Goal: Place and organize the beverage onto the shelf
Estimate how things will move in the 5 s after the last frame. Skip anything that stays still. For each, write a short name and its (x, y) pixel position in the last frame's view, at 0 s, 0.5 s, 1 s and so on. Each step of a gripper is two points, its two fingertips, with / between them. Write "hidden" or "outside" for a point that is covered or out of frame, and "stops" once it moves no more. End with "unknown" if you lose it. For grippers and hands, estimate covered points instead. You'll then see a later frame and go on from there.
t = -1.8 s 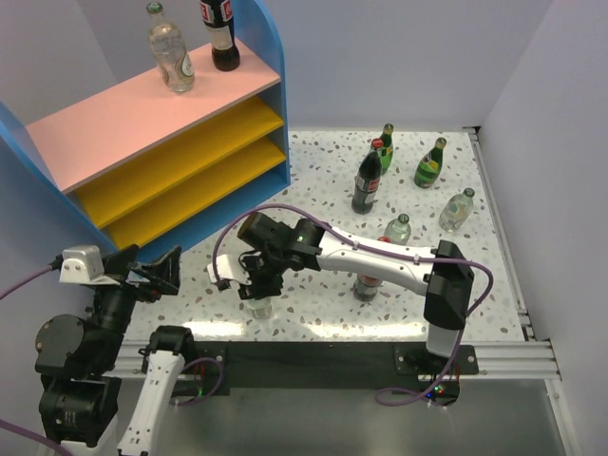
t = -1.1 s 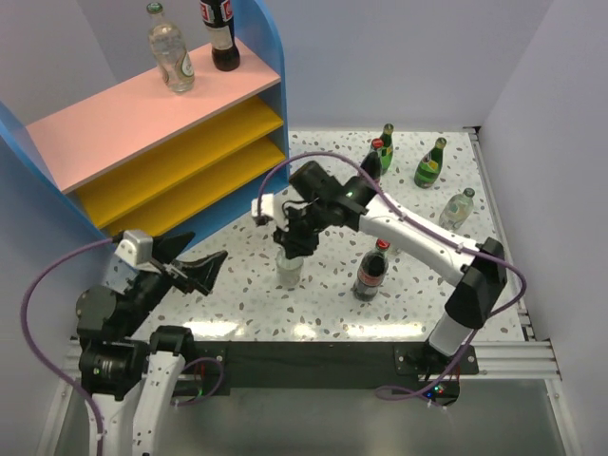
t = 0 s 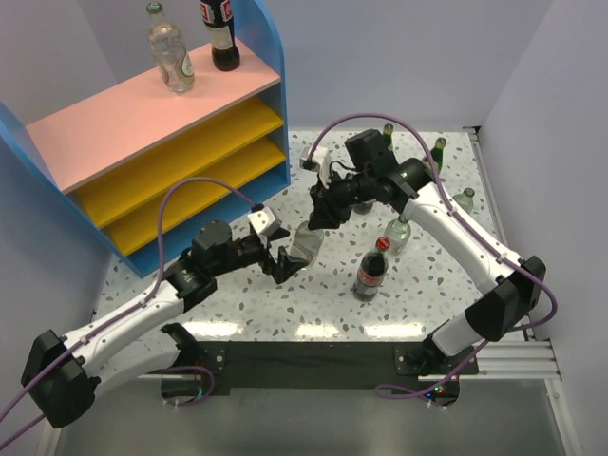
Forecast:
clear glass bottle with green cap: (309, 240) (310, 240) (309, 240) (303, 246) (286, 238) (267, 184) (235, 123) (204, 79) (193, 70) (187, 67) (186, 71)
robot's left gripper: (290, 234)/(307, 261) (302, 230)/(322, 257) (308, 227)/(324, 247) (304, 226)/(322, 245) (283, 236)/(303, 253) (260, 170)/(288, 186) (233, 100)/(267, 111) (181, 50)/(220, 54) (165, 46)/(201, 46) (168, 55)/(202, 55) (169, 58)/(203, 58)
robot's right gripper: (309, 226)/(312, 218) (308, 228)/(311, 221) (309, 226)/(312, 218) (306, 226)/(311, 212) (317, 216)/(325, 192) (350, 192)/(364, 170) (351, 194)/(365, 173) stops

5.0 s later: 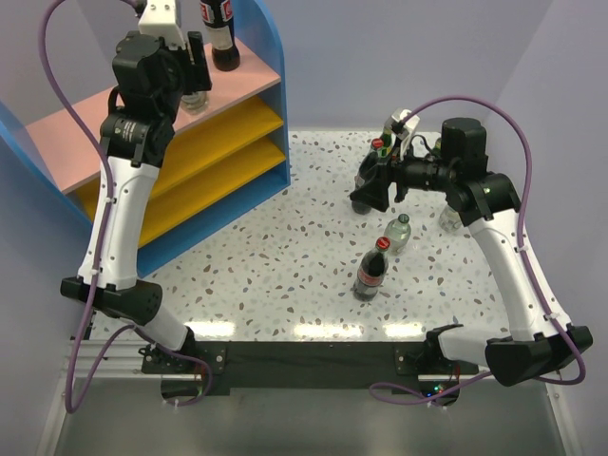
robot's left gripper: (169, 58)/(203, 58) (169, 54)/(203, 55) (169, 52)/(203, 53) (169, 54)/(203, 54) (162, 51)/(204, 52) (151, 40)/(200, 40) (125, 34)/(180, 35) (138, 114)/(187, 122) (204, 171)/(236, 181) (227, 211)/(252, 218) (250, 223)/(275, 232)
robot's right gripper: (351, 195)/(364, 176) (351, 195)/(364, 176) (352, 194)/(365, 175) (352, 195)/(365, 175) (351, 195)/(364, 176) (351, 197)/(364, 177) (359, 202)/(372, 179) (386, 197)/(409, 179) (399, 220)/(423, 208) (395, 222)/(412, 214) (396, 222)/(405, 218)

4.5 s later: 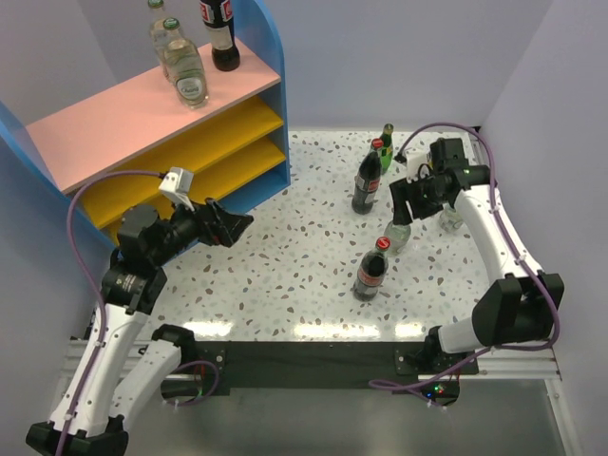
clear glass bottle with green cap: (397, 235) (397, 234) (399, 230) (383, 216) (366, 215) (349, 214) (344, 212) (313, 207) (247, 138) (195, 92) (163, 80)
robot's left gripper: (226, 210)/(252, 217) (249, 223)/(274, 232) (271, 219)/(296, 234) (298, 210)/(320, 233) (314, 206)/(335, 231) (334, 207)/(354, 233) (338, 207)/(353, 227) (308, 214)/(326, 233) (253, 133)/(284, 152) (171, 80)/(213, 87) (122, 77)/(164, 76)
robot's right gripper: (395, 222)/(413, 214) (396, 222)/(405, 218) (397, 217)/(405, 213) (382, 201)/(389, 196) (352, 200)/(358, 192) (342, 200)/(347, 193) (339, 197)/(344, 191) (341, 189)/(357, 163) (366, 183)/(386, 164) stops

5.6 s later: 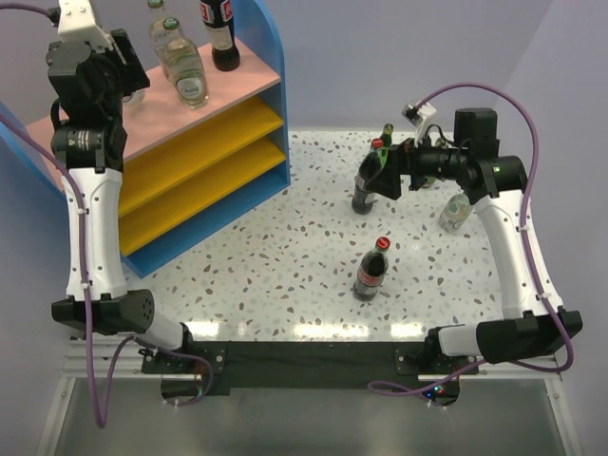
clear glass bottle with green cap: (185, 66) (185, 66) (185, 66) (185, 66) (185, 66) (185, 66) (185, 66) (185, 66) (185, 66) (184, 67) (165, 79)
robot's left gripper: (98, 63)/(134, 55) (114, 64)/(146, 58) (114, 61)/(147, 57) (103, 49)/(146, 45) (83, 38)/(133, 33) (83, 49)/(137, 47) (147, 63)/(187, 58) (162, 62)/(202, 57) (173, 61)/(209, 57) (171, 62)/(204, 60) (144, 80)/(180, 78)

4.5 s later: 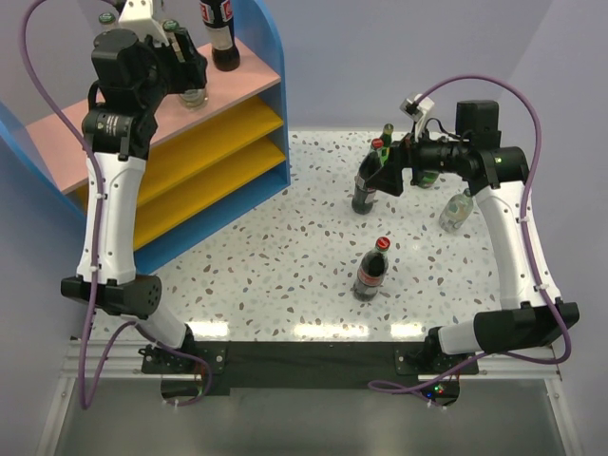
clear glass bottle with green cap: (185, 66) (167, 79) (151, 84) (144, 84) stops
robot's left gripper: (172, 61)/(204, 59) (146, 80)/(182, 77) (122, 82)/(158, 77) (127, 80)/(163, 75) (124, 71)/(164, 64) (107, 57)/(156, 48) (78, 56)/(132, 46) (118, 135)/(165, 135) (174, 183)/(208, 188) (178, 195)/(211, 199) (182, 199)/(213, 202)
robot's right gripper: (367, 183)/(384, 163) (367, 183)/(384, 164) (366, 184)/(384, 164) (366, 183)/(384, 165) (366, 183)/(384, 165) (366, 184)/(384, 165) (372, 187)/(390, 165) (410, 182)/(443, 165) (446, 190)/(481, 190) (452, 196)/(480, 197) (457, 195)/(471, 196)

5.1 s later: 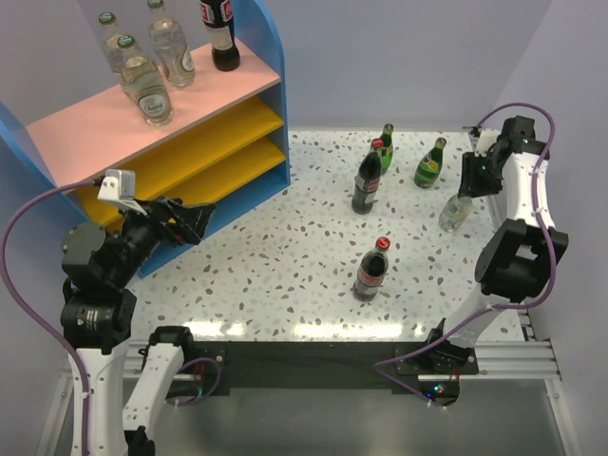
clear glass bottle with green cap: (456, 211) (448, 211) (439, 212) (415, 214) (404, 218) (399, 222) (399, 222) hidden hidden (399, 222) (399, 222)
robot's left gripper: (182, 199)/(214, 202) (186, 201)/(217, 205) (197, 201)/(225, 208) (202, 203)/(229, 211) (209, 205)/(234, 213) (217, 205)/(242, 214) (231, 205)/(254, 216) (263, 216)/(286, 232) (279, 226)/(303, 246) (284, 226)/(309, 248) (290, 227)/(314, 250)
robot's right gripper: (459, 195)/(470, 195) (460, 195)/(469, 195) (445, 196)/(454, 194) (419, 198)/(427, 195) (403, 208)/(410, 204) (398, 210)/(417, 196) (403, 190)/(426, 169) (386, 206)/(399, 176) (377, 251)/(381, 217) (377, 263)/(379, 239) (374, 255)/(375, 245)

